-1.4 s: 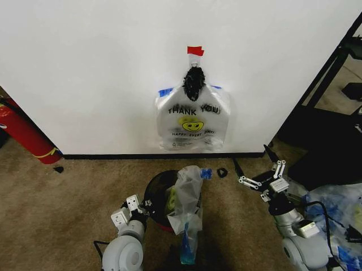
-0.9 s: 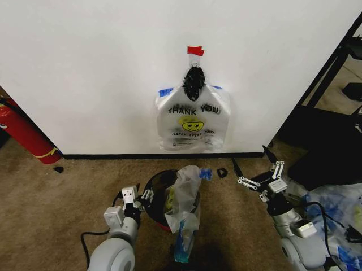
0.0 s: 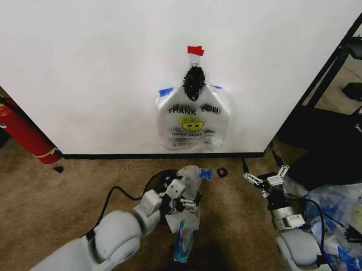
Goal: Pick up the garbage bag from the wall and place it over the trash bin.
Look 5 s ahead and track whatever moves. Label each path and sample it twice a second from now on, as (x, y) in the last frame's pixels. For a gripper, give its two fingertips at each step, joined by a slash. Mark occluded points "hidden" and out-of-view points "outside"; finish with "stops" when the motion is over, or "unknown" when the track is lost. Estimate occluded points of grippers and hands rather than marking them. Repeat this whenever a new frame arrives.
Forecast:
translucent smiley garbage bag: (184, 207) (184, 207) (183, 207) (183, 207) (181, 205) (180, 202) (175, 200) (176, 201) (177, 201) (178, 202) (181, 201)
robot's left gripper: (183, 178)/(201, 195) (193, 188)/(202, 196) (187, 183)/(187, 183) (171, 187)/(171, 187) (166, 186)/(166, 186) (161, 182)/(161, 182) (153, 180)/(153, 180) (155, 181)/(155, 181) (158, 181)/(158, 181) (159, 182)/(159, 182) (163, 182)/(163, 182)
robot's right gripper: (270, 152)/(244, 159) (266, 153)/(240, 160) (264, 155)/(239, 162) (236, 165)/(218, 179) (215, 187)/(205, 208) (216, 191)/(207, 210) (210, 186)/(199, 202) (199, 183)/(183, 191) (200, 187)/(183, 191) (192, 187)/(184, 189) (192, 189)/(192, 189)

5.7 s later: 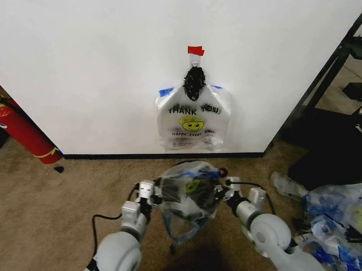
translucent smiley garbage bag: (189, 196) (190, 194) (191, 191) (191, 191) (189, 193) (189, 194) (190, 194) (194, 195) (196, 193) (196, 189) (199, 182)
red and black trash bin: (187, 190) (191, 186) (194, 182) (195, 181) (193, 183) (192, 184) (193, 184) (196, 182) (196, 182) (198, 179) (200, 176)
robot's left gripper: (159, 178)/(159, 178) (158, 179)/(158, 179) (156, 175)/(163, 178) (165, 169)/(180, 187) (185, 170)/(192, 188) (193, 170)/(194, 174) (193, 171)/(193, 171) (181, 157)/(181, 157) (169, 156)/(169, 156) (164, 159)/(165, 160) (149, 161)/(162, 165)
robot's right gripper: (209, 181)/(209, 181) (216, 176)/(216, 176) (216, 170)/(216, 170) (215, 167)/(215, 167) (211, 166)/(211, 166) (209, 166)/(209, 166) (209, 166)/(209, 166) (211, 165)/(211, 165) (215, 164)/(215, 164) (217, 166)/(217, 166) (221, 170)/(221, 170)

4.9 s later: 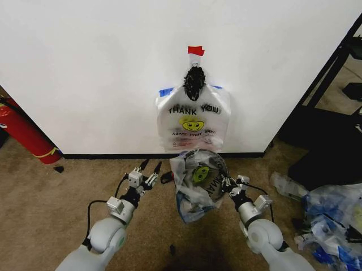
translucent smiley garbage bag: (198, 183) (201, 179) (203, 175) (202, 173) (199, 172) (197, 172) (194, 170) (190, 170) (187, 169) (178, 177) (168, 182)
red and black trash bin: (200, 176) (202, 173) (204, 170) (204, 170) (203, 170) (198, 169) (195, 169) (191, 169) (188, 168) (178, 177) (169, 182)
robot's left gripper: (150, 158)/(160, 162) (164, 179)/(180, 190) (165, 181)/(183, 187) (170, 181)/(178, 184) (163, 186)/(163, 186) (163, 195)/(163, 195) (157, 187)/(157, 187) (159, 188)/(161, 189) (142, 187)/(155, 195) (160, 174)/(178, 177) (168, 183)/(172, 183)
robot's right gripper: (220, 170)/(220, 170) (227, 169)/(227, 169) (224, 169)/(224, 169) (223, 168)/(223, 168) (224, 168)/(224, 168) (220, 167)/(220, 167) (218, 168)/(218, 168) (212, 169)/(212, 169) (210, 166)/(209, 166) (200, 170)/(200, 170) (190, 172)/(190, 172)

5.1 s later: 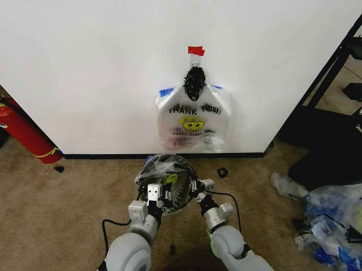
translucent smiley garbage bag: (166, 183) (162, 185) (160, 188) (160, 189) (167, 189) (170, 188) (167, 187) stops
red and black trash bin: (167, 183) (163, 185) (161, 188) (161, 189) (167, 188) (170, 186) (167, 182) stops
robot's left gripper: (169, 184)/(171, 184) (166, 179)/(166, 179) (160, 171)/(161, 171) (160, 172)/(160, 172) (169, 173)/(169, 173) (175, 178)/(175, 178) (176, 187)/(176, 187) (165, 177)/(165, 177) (168, 171)/(168, 171) (168, 170)/(168, 170) (158, 164)/(158, 165)
robot's right gripper: (189, 171)/(189, 172) (186, 172)/(185, 172) (183, 176)/(183, 176) (183, 175)/(183, 175) (190, 174)/(190, 174) (192, 172)/(191, 172) (190, 171)/(190, 171) (187, 172)/(187, 173) (188, 172)/(188, 172) (187, 171)/(187, 171) (185, 178)/(185, 178)

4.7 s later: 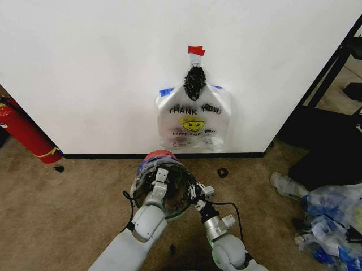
translucent smiley garbage bag: (163, 187) (166, 184) (173, 178) (181, 173) (182, 176) (181, 177) (182, 176) (186, 181) (187, 187) stops
red and black trash bin: (164, 185) (167, 182) (173, 177) (182, 172) (181, 175) (180, 176) (182, 175) (187, 180) (187, 186) stops
robot's left gripper: (162, 167)/(162, 167) (158, 164)/(158, 164) (179, 187)/(182, 188) (150, 186)/(165, 195) (131, 180)/(151, 190) (135, 178)/(154, 189) (146, 188)/(164, 202) (138, 200)/(156, 214) (133, 204)/(151, 218) (132, 204)/(150, 217) (128, 196)/(148, 207)
robot's right gripper: (187, 174)/(187, 174) (185, 178)/(185, 178) (194, 170)/(194, 170) (204, 168)/(204, 168) (204, 174)/(204, 174) (202, 176)/(202, 176) (201, 174)/(201, 174) (210, 178)/(210, 178) (209, 184)/(209, 184) (210, 187)/(205, 185) (218, 177)/(203, 173)

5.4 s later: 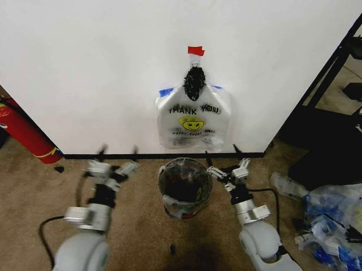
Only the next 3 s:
robot's left gripper: (113, 150)/(140, 153) (110, 139)/(138, 137) (118, 140)/(144, 139) (116, 143)/(143, 142) (116, 143)/(143, 142) (118, 143)/(144, 142) (115, 144)/(142, 143)
robot's right gripper: (230, 147)/(207, 153) (268, 158)/(241, 161) (270, 155)/(243, 157) (271, 153)/(244, 155) (273, 152)/(245, 155) (277, 152)/(248, 155) (276, 152)/(247, 155)

